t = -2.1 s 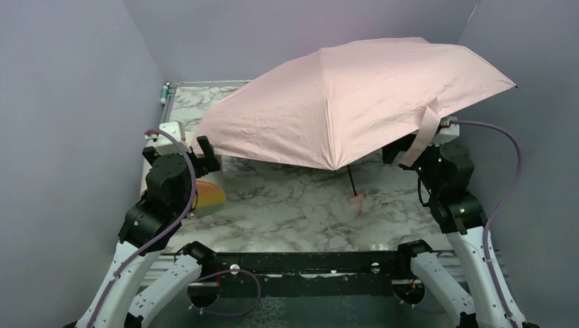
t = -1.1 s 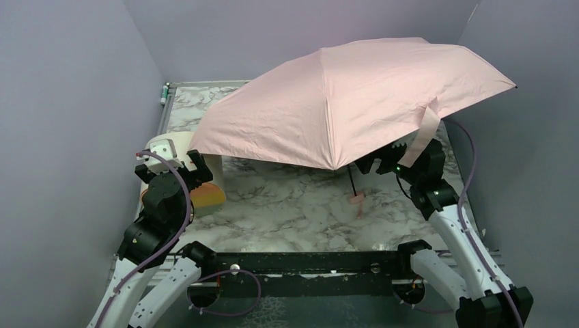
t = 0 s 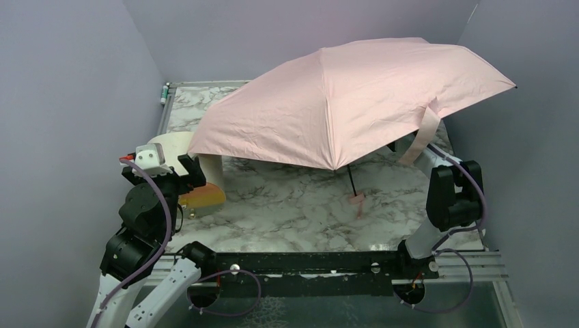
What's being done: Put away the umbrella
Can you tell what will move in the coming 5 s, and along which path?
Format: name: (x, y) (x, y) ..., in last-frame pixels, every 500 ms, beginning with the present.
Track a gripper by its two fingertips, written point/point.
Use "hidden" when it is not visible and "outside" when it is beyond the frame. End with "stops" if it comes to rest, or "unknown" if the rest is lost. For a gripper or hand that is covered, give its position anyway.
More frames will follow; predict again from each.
pink and black folding umbrella: (348, 111) (349, 103) (369, 69) (384, 58) (362, 66) (358, 74) (367, 87) (364, 104) (355, 120) (348, 127) (333, 99)
robot's left gripper: (162, 162)/(196, 156) (161, 162)/(195, 156) (168, 160)/(203, 156) (247, 142)/(271, 151) (307, 126)/(324, 144) (328, 129)/(342, 143) (336, 113)/(346, 125) (348, 110)/(356, 121) (353, 117)/(354, 117) (349, 121)/(350, 122) (327, 118)/(327, 119)
robot's right gripper: (326, 113)/(333, 109) (325, 105)/(327, 105) (345, 81)/(346, 81) (343, 76)/(343, 76) (323, 89)/(324, 89) (323, 93)/(324, 93) (328, 94)/(327, 94) (333, 96)/(332, 96) (335, 95)/(335, 94) (333, 102)/(335, 101) (342, 107)/(349, 107)

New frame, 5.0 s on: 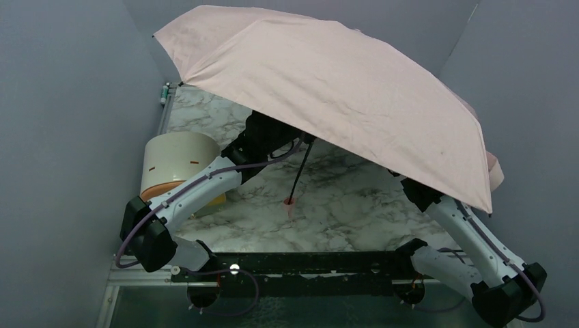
pink and black folding umbrella: (333, 100) (329, 88) (327, 88) (327, 88) (327, 89) (326, 91) (326, 96) (326, 99) (328, 98) (329, 98) (325, 104)
robot's left gripper: (329, 118)/(329, 119) (320, 118)/(320, 119) (317, 121)/(318, 121) (318, 121)/(319, 121) (319, 122)/(319, 122) (319, 121)/(320, 121) (319, 122)/(319, 122) stops
robot's right gripper: (341, 106)/(349, 106) (331, 103)/(340, 105) (328, 87)/(336, 90) (325, 72)/(331, 78) (327, 61)/(330, 66) (329, 61)/(331, 62) (326, 63)/(328, 65) (329, 69)/(331, 71) (329, 65)/(335, 70) (333, 61)/(334, 62) (322, 80)/(324, 81)

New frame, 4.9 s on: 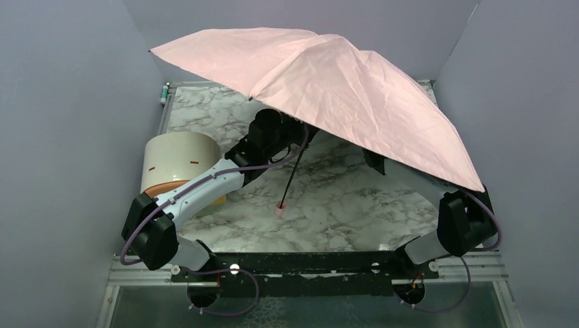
pink and black folding umbrella: (326, 101) (324, 125) (346, 109) (371, 93) (375, 94) (351, 121) (368, 107) (387, 89) (365, 111) (355, 113) (364, 111)
robot's left gripper: (321, 124)/(321, 124) (316, 143)/(316, 143) (319, 126)/(330, 134) (326, 128)/(332, 134) (328, 142)/(328, 142) (324, 142)/(324, 142) (322, 127)/(333, 137) (329, 131)/(333, 135) (330, 139)/(330, 139) (326, 135)/(335, 144) (329, 130)/(339, 141)
robot's right gripper: (324, 74)/(325, 75) (318, 104)/(321, 105) (336, 92)/(338, 94) (360, 68)/(362, 71) (351, 90)/(353, 93) (316, 128)/(318, 130) (342, 106)/(345, 108) (361, 79)/(364, 82) (325, 118)/(328, 120) (324, 127)/(327, 129) (335, 113)/(339, 114)

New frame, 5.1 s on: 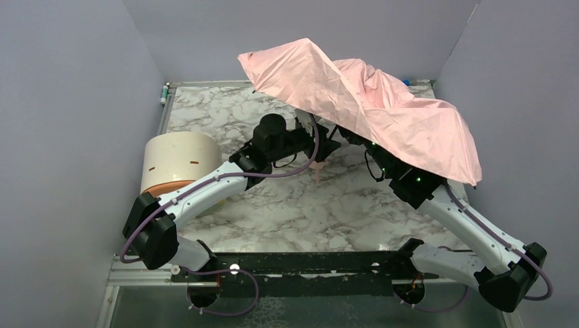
pink and black folding umbrella: (365, 111) (376, 111) (381, 107) (377, 107) (350, 131) (332, 146) (340, 153) stops
robot's left gripper: (329, 130)/(340, 142) (330, 129)/(345, 150) (336, 137)/(343, 148) (339, 133)/(344, 138) (310, 164)/(316, 168) (301, 175)/(307, 177) (302, 175)/(317, 182) (300, 177)/(319, 186) (300, 174)/(320, 186) (302, 178)/(321, 190) (307, 187)/(317, 195)
robot's right gripper: (336, 112)/(340, 114) (350, 107)/(354, 108) (357, 99)/(362, 100) (348, 102)/(352, 103) (313, 146)/(315, 148) (299, 166)/(300, 169) (310, 170)/(311, 172) (311, 173)/(313, 175) stops

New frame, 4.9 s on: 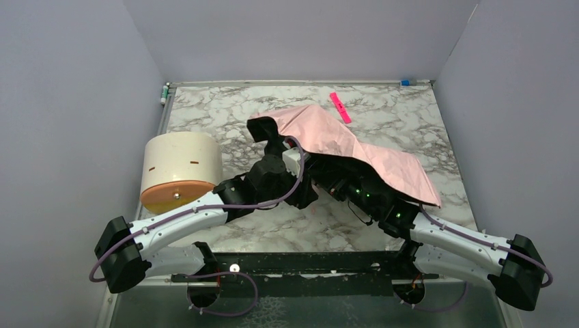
pink and black folding umbrella: (342, 157) (341, 157) (338, 160) (341, 155) (341, 150) (325, 147) (321, 142) (316, 148) (311, 154) (306, 159) (302, 164)
robot's left gripper: (306, 187)/(317, 195) (313, 189)/(318, 192) (310, 188)/(315, 191) (304, 183)/(310, 185) (305, 181)/(311, 184) (297, 178)/(303, 179) (296, 173)/(302, 174) (293, 178)/(299, 179) (290, 187)/(296, 188) (293, 192)/(299, 193) (289, 192)/(305, 195)
robot's right gripper: (313, 175)/(315, 177) (313, 175)/(315, 177) (309, 177)/(311, 180) (315, 181)/(320, 188) (326, 181)/(331, 191) (307, 175)/(318, 178) (320, 191)/(329, 197) (320, 178)/(327, 184) (306, 161)/(313, 173) (318, 178)/(329, 191) (339, 189)/(354, 195)

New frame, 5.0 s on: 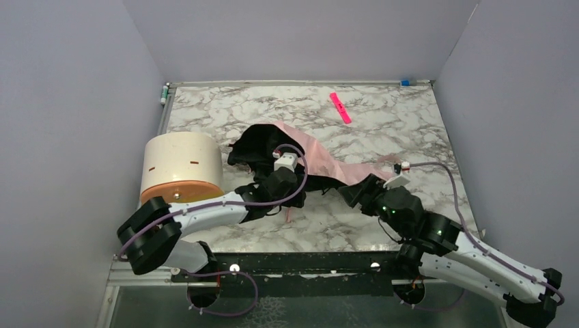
pink and black folding umbrella: (302, 164) (302, 166) (302, 166) (302, 166) (302, 166) (302, 166) (312, 167) (320, 164) (321, 153) stops
robot's left gripper: (289, 192)/(305, 195) (284, 163)/(307, 172) (257, 124)/(283, 130) (267, 175)/(288, 184) (284, 195)/(306, 205) (294, 183)/(305, 189) (303, 181)/(306, 186) (307, 170)/(308, 175) (310, 144)/(312, 166) (297, 147)/(305, 171) (284, 145)/(297, 166)
robot's right gripper: (340, 188)/(355, 194) (330, 171)/(349, 169) (353, 161)/(374, 163) (356, 167)/(376, 167) (352, 172)/(371, 172) (352, 174)/(371, 173) (353, 174)/(372, 173) (352, 176)/(371, 176) (353, 182)/(372, 183) stops

